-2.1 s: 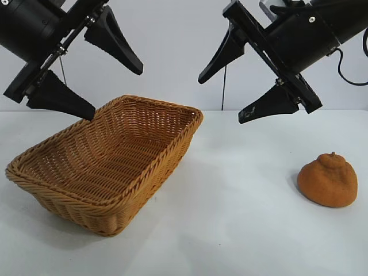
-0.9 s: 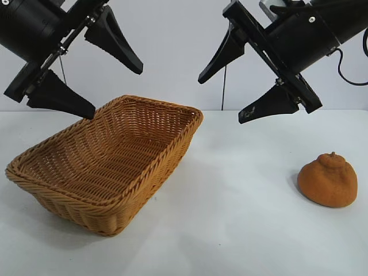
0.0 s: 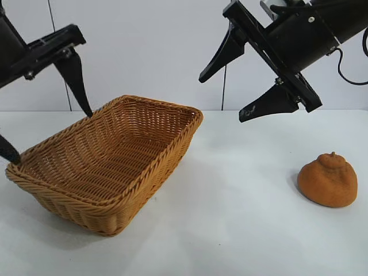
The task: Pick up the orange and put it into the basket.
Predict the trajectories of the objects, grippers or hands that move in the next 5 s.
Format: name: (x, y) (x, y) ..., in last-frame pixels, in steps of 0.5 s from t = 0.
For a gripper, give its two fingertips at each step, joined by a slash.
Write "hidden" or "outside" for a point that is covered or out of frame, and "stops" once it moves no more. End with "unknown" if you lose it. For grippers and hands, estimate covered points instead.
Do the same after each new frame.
brown wicker basket: (107, 163) (107, 163) (107, 163) (107, 163) (117, 146) (132, 122) (150, 134) (151, 145) (153, 166) stops
robot's left gripper: (32, 153)/(80, 124) (15, 177)/(61, 146) (29, 202)/(71, 169) (53, 234)/(89, 203) (62, 216)/(66, 211) (61, 158)/(66, 155) (73, 146)/(78, 144) (74, 146)/(78, 145) (79, 171)/(84, 170) (63, 178)/(94, 171) (55, 95)/(88, 88)

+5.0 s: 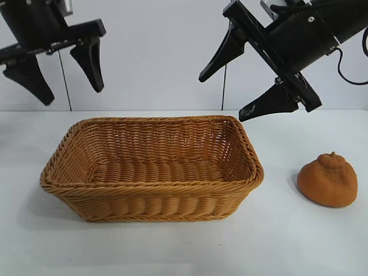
soft orange: (328, 181) (328, 181) (328, 181) (328, 181) (328, 181) (328, 181) (328, 181) (328, 181) (329, 182) (335, 182) (325, 135)
robot's left gripper: (59, 101)/(92, 94) outside/(19, 76) outside outside stops
robot's right gripper: (209, 94)/(233, 118) (209, 95)/(233, 118) (210, 97)/(234, 120) (209, 97)/(234, 120) (209, 97)/(234, 120) (208, 90)/(233, 114) (256, 85)/(286, 95) (327, 93)/(360, 101) (315, 167)/(346, 174) (330, 196)/(336, 197) (336, 143)/(339, 143)

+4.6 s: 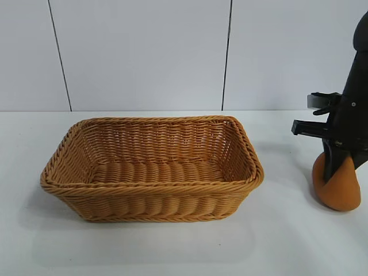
soft orange: (336, 182) (323, 123) (281, 77) (170, 92) (141, 165) (129, 171) stops
robot's right gripper: (332, 194)/(335, 194) (338, 126)/(341, 127) (277, 80)/(279, 80) (157, 99)/(159, 99) (143, 177)/(147, 177) (130, 154)/(167, 156) (181, 99)/(215, 95) (273, 86)/(307, 85) (324, 88)/(360, 91) outside outside

